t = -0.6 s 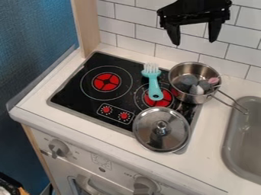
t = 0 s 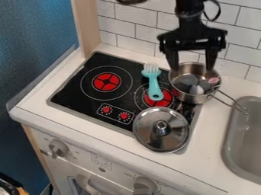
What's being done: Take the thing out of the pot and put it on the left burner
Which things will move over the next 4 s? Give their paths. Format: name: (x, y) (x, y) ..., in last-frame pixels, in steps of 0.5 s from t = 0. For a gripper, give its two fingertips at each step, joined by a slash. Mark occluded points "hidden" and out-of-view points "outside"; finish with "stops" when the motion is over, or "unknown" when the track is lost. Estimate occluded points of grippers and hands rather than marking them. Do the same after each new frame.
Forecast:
gray plush mouse: (195, 85) (195, 85) (196, 85) (196, 84) (187, 68) (150, 51) (103, 48) (95, 58) (92, 64)
black robot gripper: (175, 71)/(209, 70) (178, 77)/(203, 76) (181, 82)/(197, 82) (182, 84)/(195, 84) (176, 70)/(187, 68) (142, 54)/(151, 51) (97, 48)/(105, 46) (88, 57)/(99, 53) (82, 58)/(101, 53)

